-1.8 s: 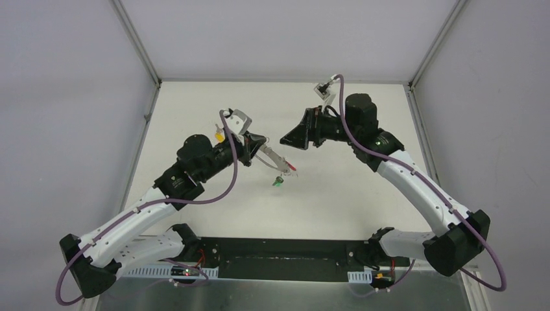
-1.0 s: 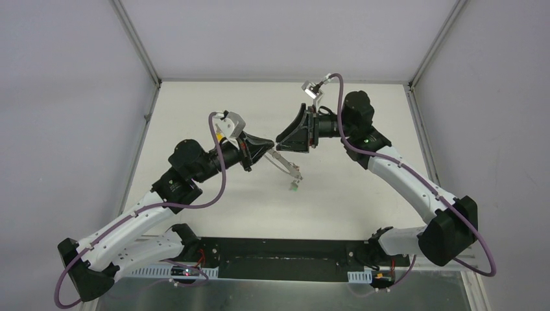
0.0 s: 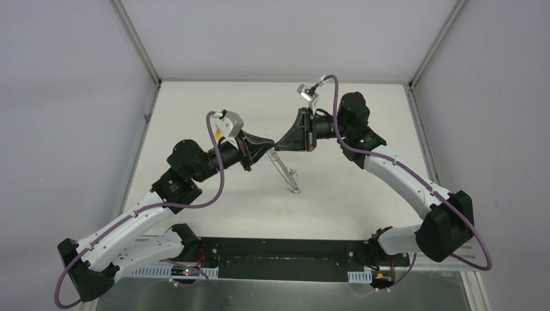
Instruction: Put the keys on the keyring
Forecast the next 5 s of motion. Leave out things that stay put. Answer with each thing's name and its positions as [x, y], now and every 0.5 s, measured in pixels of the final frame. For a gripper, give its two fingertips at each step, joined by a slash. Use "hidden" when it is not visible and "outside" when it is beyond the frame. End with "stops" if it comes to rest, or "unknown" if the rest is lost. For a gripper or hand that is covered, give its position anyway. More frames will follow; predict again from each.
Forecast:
large metal keyring with green and red keys: [284, 170] [282, 171] [278, 170] [278, 176] [277, 181] [277, 182] [277, 182] [278, 182] [285, 184] [290, 177] [291, 176]
robot's left gripper: [275, 140]/[275, 140] [269, 136]/[276, 146] [264, 148]/[270, 160] [276, 163]/[277, 175] [278, 156]/[280, 167] [269, 142]/[276, 156] [253, 152]/[269, 156] [266, 171]/[279, 159] [274, 162]/[279, 155] [276, 159]/[276, 159] [274, 157]/[274, 157]
robot's right gripper: [274, 147]/[274, 147] [275, 151]/[275, 151] [283, 161]/[283, 161] [281, 166]/[281, 166] [277, 170]/[277, 169] [275, 162]/[275, 162] [277, 162]/[277, 162] [278, 168]/[278, 168] stops

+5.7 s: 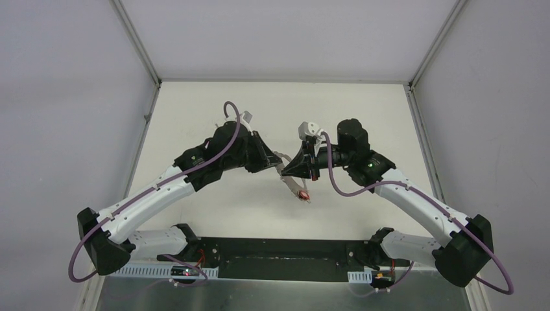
large metal keyring with green and red keys: [291, 178] [292, 181] [292, 182] [291, 184] [286, 188] [282, 189] [278, 185] [281, 187] stops
robot's left gripper: [279, 158]/[279, 158] [284, 160]/[284, 160] [284, 161]/[284, 161] [285, 161]/[285, 161] [288, 162]/[292, 164] [259, 155]/[270, 164] [261, 159]/[266, 174] [275, 166]/[276, 180] [280, 166]/[281, 177] [283, 172]/[283, 173] [282, 171]/[282, 171]

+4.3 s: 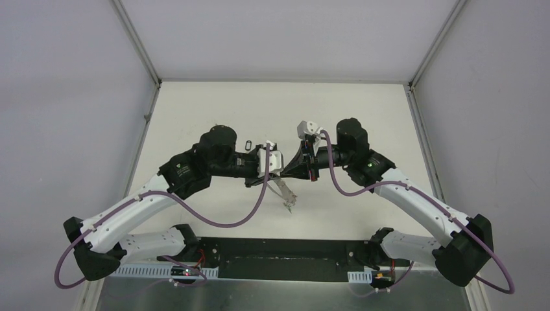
large metal keyring with green and red keys: [283, 188] [284, 188] [278, 193] [263, 189] [246, 188] [238, 189] [228, 183] [225, 184] [236, 187] [261, 190] [274, 192]
key with black tag: [248, 151] [248, 151] [248, 151] [248, 151] [248, 151] [248, 151] [248, 151] [248, 151] [261, 157] [293, 166] [303, 173]
robot's left gripper: [282, 170]/[282, 174] [282, 172]/[282, 172] [277, 176]/[277, 176] [259, 172]/[259, 172] [238, 173]/[238, 173] [229, 174]/[229, 174] [216, 168]/[216, 168] [214, 170]/[214, 170] [228, 176]/[228, 176] [260, 177]/[260, 177] [270, 178]/[270, 178]
robot's right gripper: [280, 174]/[280, 174] [280, 175]/[280, 175] [279, 177]/[280, 161] [278, 150]/[291, 141] [260, 140]/[272, 141] [252, 149]/[259, 151] [250, 146]/[254, 147] [250, 150]/[250, 150] [263, 157]/[263, 157] [296, 152]/[296, 152] [301, 169]/[301, 169]

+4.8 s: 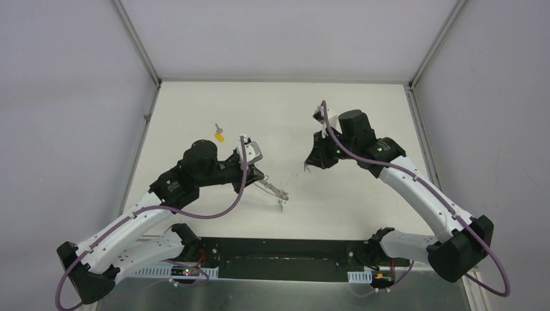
large metal keyring with green and red keys: [272, 190] [277, 195] [281, 200] [282, 202] stops
key with black tag: [307, 167] [296, 183] [286, 197] [283, 196] [281, 197] [278, 198] [281, 194] [287, 189] [295, 183] [292, 187] [286, 194]
robot's left gripper: [266, 174]/[266, 174] [275, 183]/[275, 183] [277, 185]/[277, 185] stops
robot's right gripper: [306, 161]/[307, 161] [291, 177]/[291, 177] [284, 192]/[284, 192] [280, 189]/[280, 189] [280, 188]/[280, 188] [279, 187]/[279, 187] [284, 185]/[284, 185] [285, 185]/[285, 185] [292, 181]/[292, 180] [292, 183]/[292, 183] [285, 191]/[285, 191]

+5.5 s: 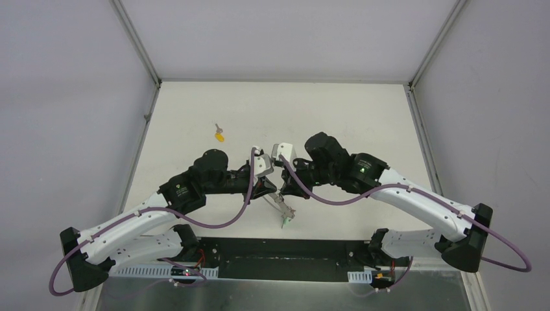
robot's right gripper: [281, 192]/[281, 192] [281, 190]/[281, 190] [279, 186]/[279, 186] [278, 183]/[278, 183] [280, 186]/[280, 186] [281, 191]/[281, 191] [280, 189]/[280, 189] [277, 186]/[277, 186] [276, 184]/[276, 184] [277, 181]/[277, 181] [279, 185]/[279, 185]

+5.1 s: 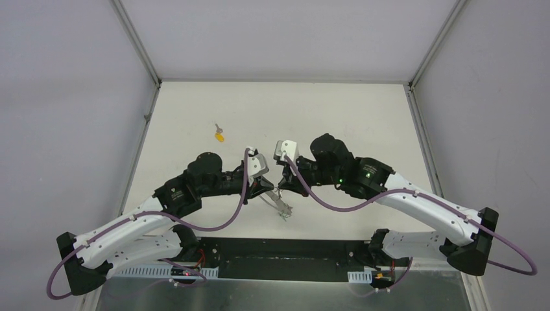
key with black tag: [279, 192] [278, 193] [278, 191] [278, 192] [278, 192] [278, 192] [277, 190] [279, 189] [284, 188] [298, 178] [309, 170]
robot's right gripper: [278, 186]/[278, 186] [276, 186]/[276, 186] [276, 184]/[276, 184] [277, 181]/[277, 181] [277, 185]/[277, 185] [275, 185]/[275, 185] [275, 183]/[275, 183] [278, 182]/[278, 182] [280, 181]/[281, 181] [304, 165]/[304, 165] [315, 175]/[317, 175]

